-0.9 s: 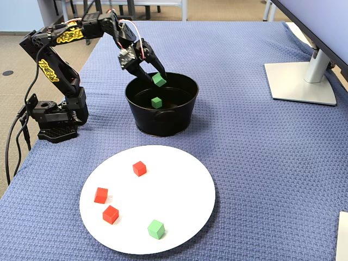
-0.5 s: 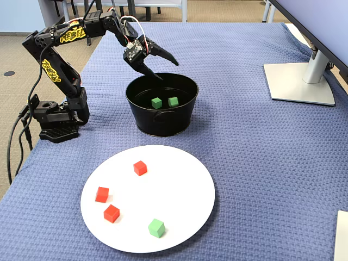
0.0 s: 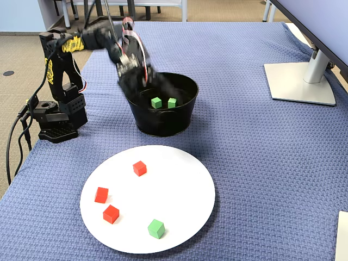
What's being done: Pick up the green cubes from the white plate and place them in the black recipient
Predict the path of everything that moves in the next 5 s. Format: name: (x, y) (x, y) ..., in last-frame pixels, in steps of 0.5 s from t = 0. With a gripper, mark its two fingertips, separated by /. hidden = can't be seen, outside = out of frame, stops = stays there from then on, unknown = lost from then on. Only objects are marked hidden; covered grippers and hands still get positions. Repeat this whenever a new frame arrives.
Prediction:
green cube: (156, 229) (156, 229) (156, 229) (156, 229) (156, 229) (156, 229) (157, 228) (156, 228) (156, 229) (151, 209) (147, 138)
gripper: (160, 125)/(177, 116) (139, 187)/(156, 176) (132, 225)/(150, 214) (137, 229)/(155, 218) (150, 229)/(165, 218) (151, 233)/(166, 221) (153, 237)/(169, 225) (155, 240)/(166, 231) (154, 238)/(156, 237) (151, 230)/(154, 228) (142, 137)/(145, 135)

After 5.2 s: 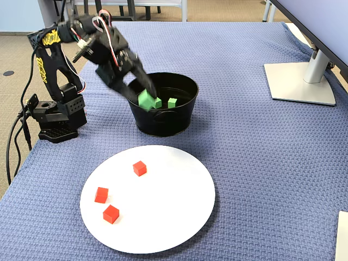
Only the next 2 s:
green cube: (146, 100) (151, 96) (157, 99) (158, 110) (158, 112)
gripper: (147, 105)/(149, 103) (154, 95)/(156, 94) (157, 102)/(159, 101) (150, 92)/(159, 86) (124, 100)/(124, 100)

